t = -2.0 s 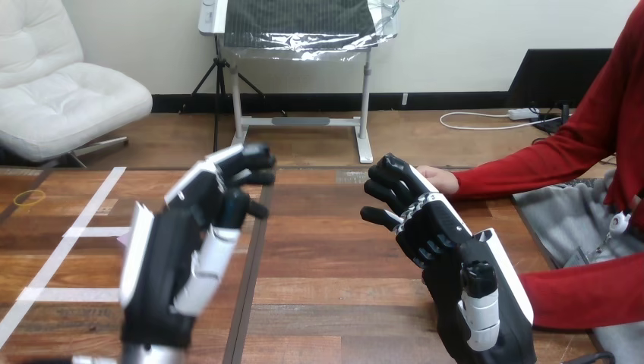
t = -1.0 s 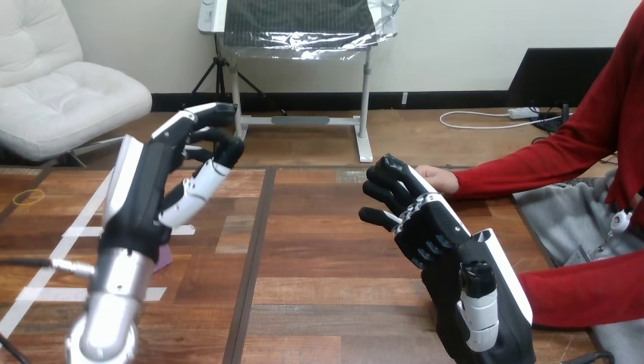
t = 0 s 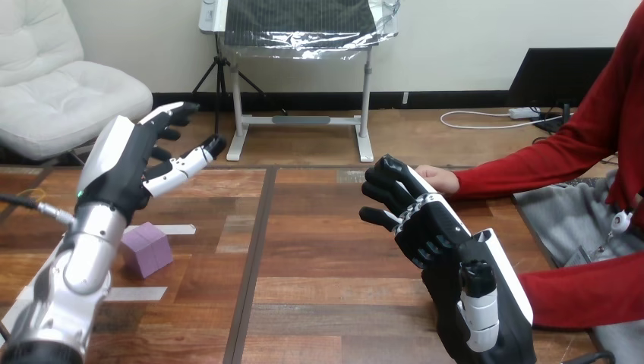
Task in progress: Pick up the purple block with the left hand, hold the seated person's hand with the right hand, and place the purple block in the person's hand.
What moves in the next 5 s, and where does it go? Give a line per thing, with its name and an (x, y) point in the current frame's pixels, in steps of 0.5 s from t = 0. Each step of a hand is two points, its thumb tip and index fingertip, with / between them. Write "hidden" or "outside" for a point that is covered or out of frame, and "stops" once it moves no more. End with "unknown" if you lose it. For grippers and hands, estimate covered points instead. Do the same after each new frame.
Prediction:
left robot hand: (221, 140)/(198, 107) (218, 155)/(187, 125) (212, 170)/(180, 143) (200, 194)/(166, 165) (197, 210)/(160, 180) (194, 226)/(154, 194) (191, 241)/(149, 207) (186, 251)/(148, 213) (181, 262)/(147, 219) (166, 274)/(146, 224) (159, 276)/(141, 227)
right robot hand: (475, 264)/(383, 159) (478, 263)/(384, 158) (481, 262)/(386, 155) (483, 262)/(386, 154) (486, 262)/(387, 151) (489, 262)/(388, 149) (491, 262)/(388, 146) (493, 261)/(387, 144) stops

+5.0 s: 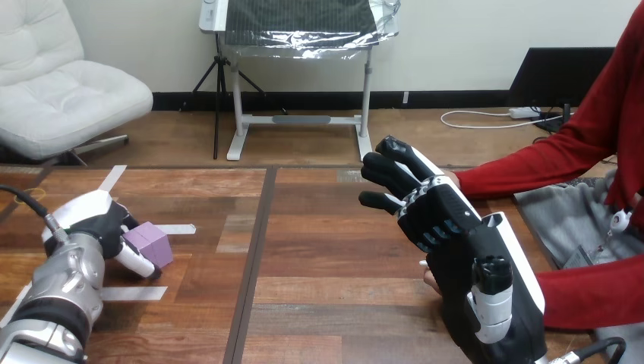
purple block: (146, 249) (145, 250) (146, 250) (149, 249) (151, 247) (159, 235) (175, 215) (194, 195) (214, 174) (227, 171) (230, 166)
left robot hand: (159, 276)/(141, 227) (155, 277)/(136, 232) (156, 277)/(136, 232) (158, 276)/(137, 232) (161, 274)/(138, 231) (167, 260)/(141, 220) (180, 240)/(154, 199) (200, 221)/(173, 177) (220, 202)/(192, 156) (234, 199)/(205, 152) (237, 194)/(209, 147)
right robot hand: (493, 260)/(382, 142) (493, 260)/(382, 142) (494, 261)/(382, 140) (494, 261)/(382, 139) (494, 261)/(382, 139) (474, 256)/(382, 145) (456, 245)/(390, 151) (453, 236)/(408, 149) (449, 227)/(426, 148) (451, 213)/(440, 135) (456, 208)/(455, 122)

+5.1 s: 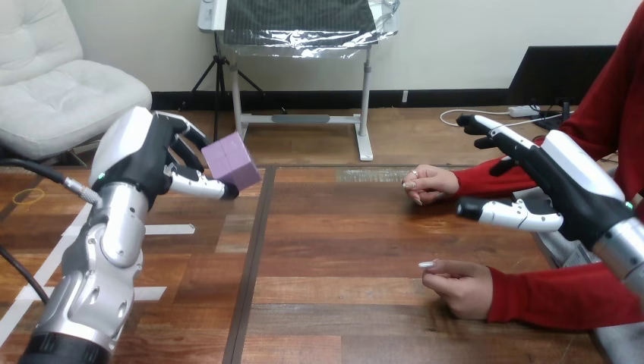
purple block: (230, 164) (232, 152) (237, 149) (235, 151) (233, 146) (230, 140) (227, 137) (226, 137) (226, 136) (223, 135) (219, 133)
left robot hand: (238, 192)/(209, 145) (240, 181)/(211, 132) (244, 179)/(215, 128) (242, 181)/(213, 131) (241, 177)/(210, 126) (238, 172)/(206, 121) (236, 170)/(203, 118) (235, 169)/(202, 118) (235, 169)/(202, 117) (232, 167)/(199, 115) (229, 165)/(196, 114)
right robot hand: (457, 207)/(458, 120) (459, 244)/(459, 140) (476, 265)/(466, 173) (491, 286)/(476, 198) (502, 297)/(484, 214) (514, 302)/(495, 222) (525, 317)/(502, 239) (531, 326)/(508, 251) (533, 328)/(513, 256) (529, 325)/(511, 255) (521, 321)/(509, 252)
person's left hand: (420, 265)/(425, 280) (419, 265)/(424, 280) (418, 265)/(423, 280) (418, 266)/(423, 280) (416, 267)/(421, 281) (414, 267)/(420, 281) (412, 267)/(418, 280) (410, 266)/(417, 280) (408, 267)/(415, 280) stops

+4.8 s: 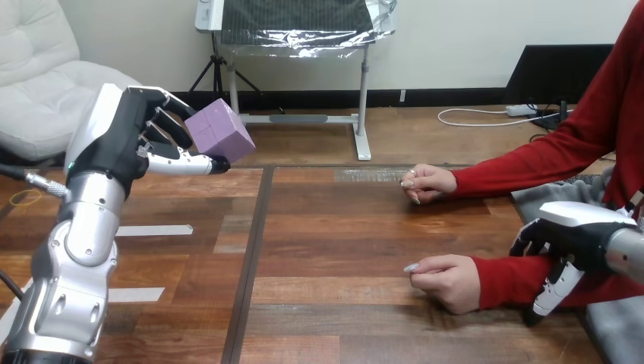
purple block: (219, 133) (219, 133) (219, 133) (220, 133) (223, 132) (237, 128) (255, 137) (263, 150) (273, 159) (281, 166) (296, 171)
left robot hand: (229, 165)/(196, 114) (229, 165)/(196, 114) (230, 165)/(196, 114) (230, 165)/(196, 114) (233, 164)/(199, 112) (247, 161)/(213, 110) (265, 169)/(232, 121) (274, 181)/(241, 135) (283, 188)/(250, 144) (291, 194)/(258, 151) (306, 198)/(273, 156)
right robot hand: (526, 322)/(510, 253) (512, 319)/(508, 249) (505, 319)/(504, 247) (500, 318)/(501, 247) (497, 317)/(499, 247) (496, 313)/(497, 243) (490, 298)/(496, 231) (480, 280)/(492, 213) (471, 266)/(485, 199) (464, 258)/(479, 189) (460, 258)/(476, 189)
person's left hand: (406, 268)/(413, 281) (402, 270)/(411, 282) (401, 269)/(409, 281) (401, 264)/(408, 276) (400, 261)/(406, 273) (395, 259)/(402, 272) (390, 237)/(392, 261) (389, 199)/(371, 239) (382, 178)/(356, 226) (376, 165)/(343, 221) (371, 167)/(340, 226)

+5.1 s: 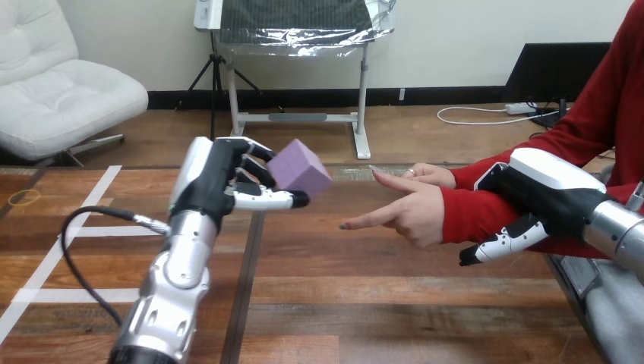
purple block: (299, 172) (322, 173) (348, 175) (356, 179) (360, 183) (363, 187) (366, 190) (368, 198) (367, 190) (366, 181) (367, 181)
left robot hand: (309, 199)/(277, 157) (332, 199)/(301, 157) (356, 201)/(327, 159) (364, 205)/(335, 163) (369, 209)/(340, 167) (372, 213)/(343, 171) (374, 216)/(346, 175) (376, 223)/(353, 180) (382, 199)/(357, 163) (388, 175)/(362, 146) (388, 163)/(361, 135)
right robot hand: (460, 258)/(475, 189) (452, 258)/(468, 189) (441, 256)/(458, 187) (437, 257)/(454, 189) (435, 258)/(452, 192) (434, 259)/(451, 194) (436, 259)/(453, 195) (436, 261)/(452, 197) (430, 250)/(442, 190) (425, 238)/(433, 182) (425, 225)/(427, 171)
person's left hand: (370, 167)/(339, 227) (368, 163)/(334, 231) (367, 157)/(336, 219) (369, 158)/(342, 219) (371, 160)/(350, 223) (373, 162)/(355, 227) (375, 164)/(358, 230) (367, 175)/(359, 238) (368, 165)/(358, 226) (369, 156)/(356, 213) (370, 156)/(356, 211)

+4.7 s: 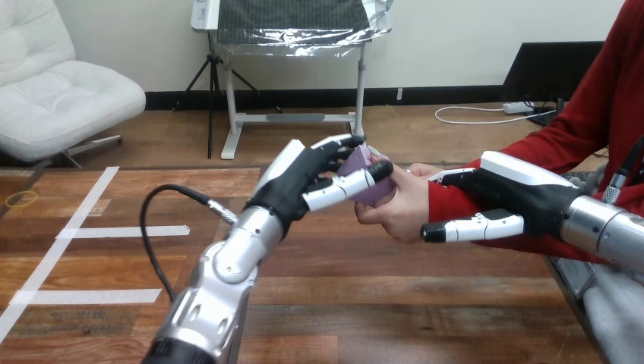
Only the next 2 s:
purple block: (365, 178) (368, 183) (370, 188) (387, 220) (416, 241)
left robot hand: (390, 166)/(363, 140) (386, 162)/(360, 132) (381, 158)/(356, 125) (370, 162)/(348, 127) (342, 150)/(332, 113)
right robot hand: (423, 233)/(429, 179) (426, 220)/(425, 166) (429, 207)/(422, 152) (431, 185)/(425, 125) (453, 161)/(435, 79)
person's left hand: (369, 152)/(355, 208) (371, 158)/(356, 213) (373, 165)/(357, 217) (389, 196)/(377, 254) (421, 217)/(404, 270)

